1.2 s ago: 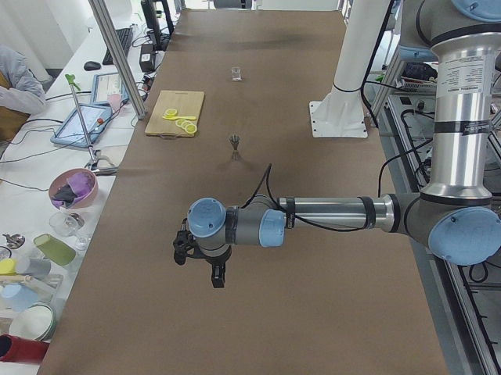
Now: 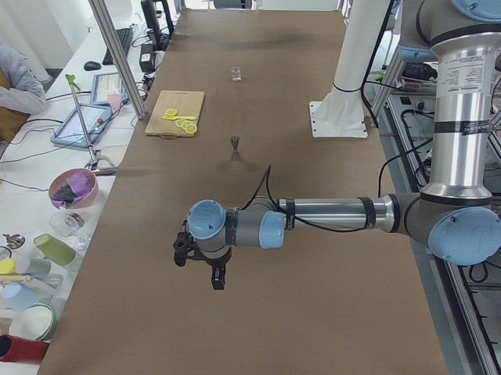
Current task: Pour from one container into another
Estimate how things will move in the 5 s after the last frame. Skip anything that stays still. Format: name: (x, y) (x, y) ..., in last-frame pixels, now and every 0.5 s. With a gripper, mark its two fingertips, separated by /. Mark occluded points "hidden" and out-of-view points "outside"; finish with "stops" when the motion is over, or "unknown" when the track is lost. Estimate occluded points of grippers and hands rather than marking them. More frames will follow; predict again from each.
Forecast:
robot's left gripper: (222, 282)/(224, 254) (222, 282)/(224, 254) (222, 283)/(224, 254) (223, 283)/(224, 254) (223, 284)/(224, 255) (216, 278)/(220, 249) (218, 253)/(225, 227) (225, 240)/(235, 217) (226, 240)/(236, 216) (237, 249)/(245, 224) (241, 252)/(248, 228)
robot's right gripper: (245, 13)/(246, 6) (245, 13)/(246, 6) (245, 13)/(246, 6) (245, 13)/(246, 6) (245, 12)/(246, 6) (245, 13)/(246, 6) (245, 12)/(246, 5) (242, 12)/(241, 6) (237, 22)/(232, 17) (234, 30)/(227, 26) (232, 36)/(223, 32)

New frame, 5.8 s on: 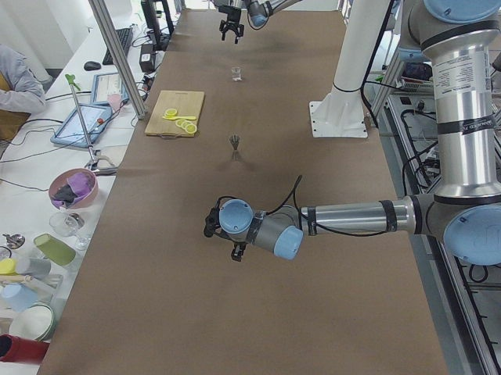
robot's left gripper: (241, 252)/(249, 228) (240, 252)/(248, 227) (240, 253)/(248, 228) (240, 253)/(248, 228) (240, 253)/(248, 229) (240, 253)/(248, 229) (240, 252)/(248, 227) (232, 237)/(243, 213) (229, 220)/(239, 198) (228, 201)/(238, 181) (235, 181)/(248, 165)
robot's right gripper: (237, 47)/(225, 44) (241, 56)/(227, 53) (241, 62)/(227, 59) (239, 68)/(224, 65) (243, 70)/(228, 68) (246, 72)/(232, 71) (248, 74)/(233, 73) (246, 75)/(231, 74) (246, 75)/(231, 75) stops

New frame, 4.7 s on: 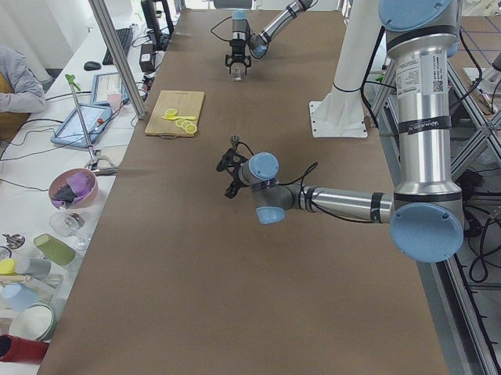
small clear glass cup: (236, 74) (236, 74) (236, 74) (236, 74) (236, 74) (235, 72) (233, 68) (230, 63) (228, 60) (226, 57) (224, 54)
robot's left gripper: (229, 191)/(241, 173) (238, 177)/(251, 162) (237, 169)/(249, 155) (236, 162)/(247, 148) (243, 164)/(252, 151) (252, 164)/(258, 152) (255, 161)/(259, 145) (257, 169)/(257, 153) (255, 168)/(255, 151) (248, 165)/(248, 149) (244, 167)/(243, 152)
robot's right gripper: (246, 78)/(232, 77) (246, 80)/(232, 79) (245, 80)/(233, 80) (242, 81)/(234, 81) (242, 81)/(234, 80) (240, 79)/(232, 78) (237, 75)/(229, 74) (235, 70)/(227, 70) (231, 66)/(223, 64) (229, 62)/(221, 61) (228, 62)/(220, 60)

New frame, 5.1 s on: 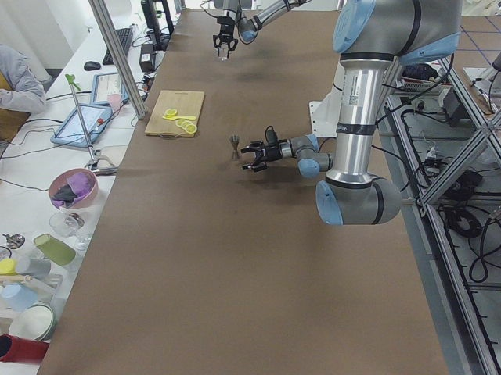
small clear glass cup: (224, 54) (224, 53) (224, 52) (223, 52) (221, 52) (219, 52) (216, 51) (214, 50) (214, 48) stops
steel double jigger: (235, 148) (235, 148) (235, 148) (235, 148) (235, 148) (234, 141) (234, 134) (233, 126) (234, 114) (235, 99) (234, 91)
robot's left gripper: (242, 167)/(241, 152) (240, 162)/(239, 147) (239, 160)/(238, 146) (234, 159)/(233, 146) (232, 157)/(231, 147) (230, 152)/(230, 149) (231, 145)/(230, 142) (230, 132)/(230, 130) (228, 114)/(229, 113) (231, 103)/(232, 101) (231, 94)/(233, 93)
robot's right gripper: (228, 61)/(220, 60) (228, 61)/(220, 59) (229, 60)/(221, 59) (227, 59)/(219, 58) (226, 60)/(218, 58) (226, 60)/(218, 58) (224, 59)/(217, 58) (219, 59)/(211, 57) (218, 57)/(210, 55) (220, 54)/(212, 53) (222, 53)/(213, 52)

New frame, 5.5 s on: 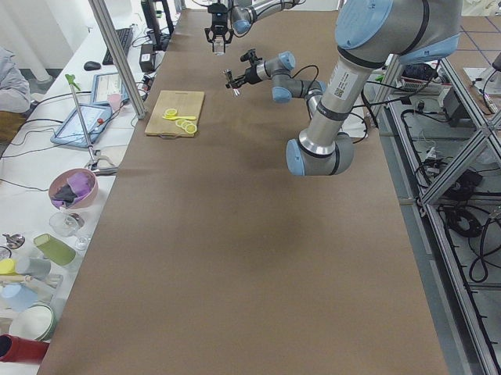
small clear glass cup: (218, 48) (219, 50) (220, 53) (220, 55) (222, 58) (223, 60) (224, 63) stops
robot's right gripper: (224, 56)/(215, 55) (226, 56)/(216, 55) (227, 59)/(217, 59) (227, 63)/(217, 63) (228, 67)/(218, 67) (229, 68)/(219, 68) (232, 71)/(222, 72) stops

